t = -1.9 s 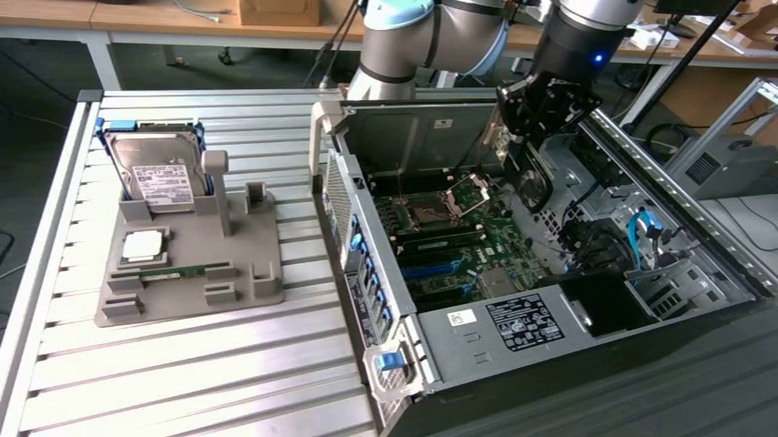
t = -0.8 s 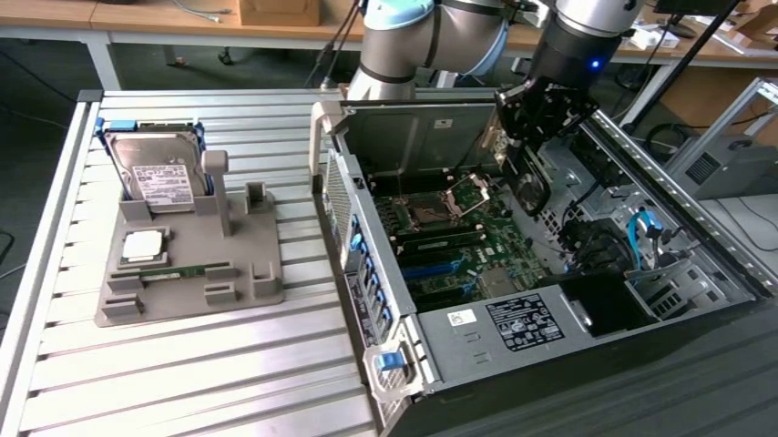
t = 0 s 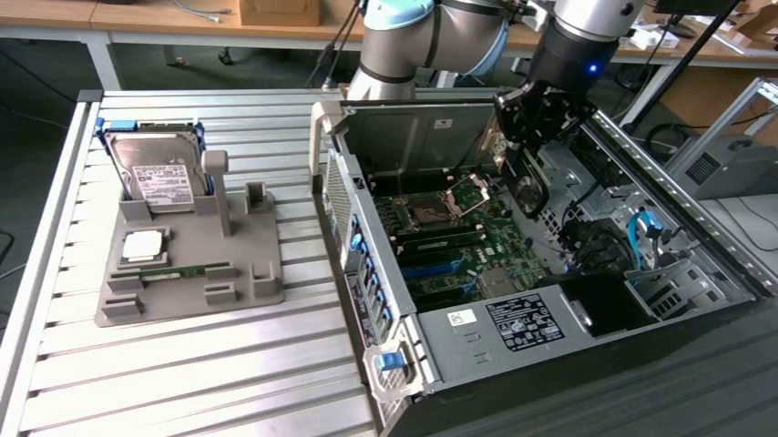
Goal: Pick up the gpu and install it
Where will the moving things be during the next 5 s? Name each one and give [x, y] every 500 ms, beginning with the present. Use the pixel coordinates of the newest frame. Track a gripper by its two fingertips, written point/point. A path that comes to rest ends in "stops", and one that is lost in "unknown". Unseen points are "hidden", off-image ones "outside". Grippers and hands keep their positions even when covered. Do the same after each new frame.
gripper: [523, 161]/[512, 161] [523, 162]/[511, 163] [522, 164]/[511, 164] [521, 165]/[510, 165] [520, 167]/[509, 167] [520, 168]/[508, 169] [518, 170]/[507, 171] stops

